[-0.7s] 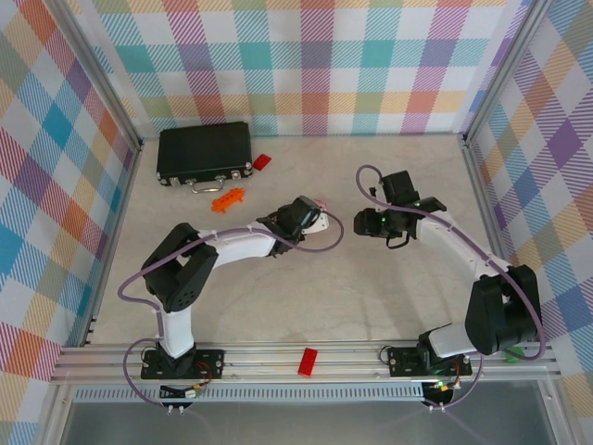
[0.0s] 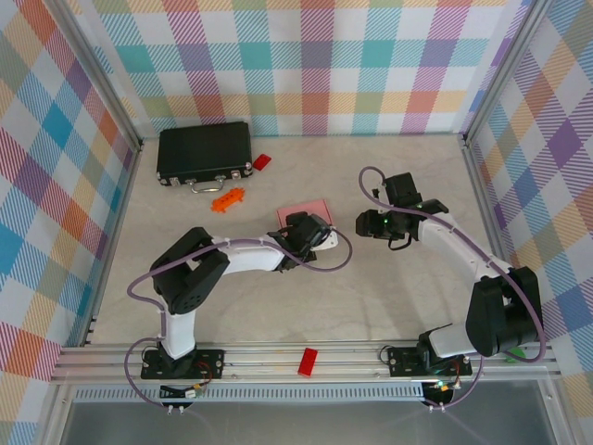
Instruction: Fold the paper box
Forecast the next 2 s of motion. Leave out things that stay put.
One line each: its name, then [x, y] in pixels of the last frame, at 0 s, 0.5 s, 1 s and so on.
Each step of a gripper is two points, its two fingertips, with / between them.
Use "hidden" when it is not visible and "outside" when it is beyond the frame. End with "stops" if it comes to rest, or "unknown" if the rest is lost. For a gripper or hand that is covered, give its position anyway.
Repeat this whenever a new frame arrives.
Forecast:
robot's left gripper: [301, 220]/[306, 246] [259, 199]/[286, 220] [182, 214]/[217, 211] [170, 230]/[202, 223] [186, 220]/[216, 216]
robot's right gripper: [360, 228]/[375, 230] [375, 228]/[394, 231] [408, 224]/[431, 231] [405, 219]/[431, 226] [397, 215]/[422, 216]

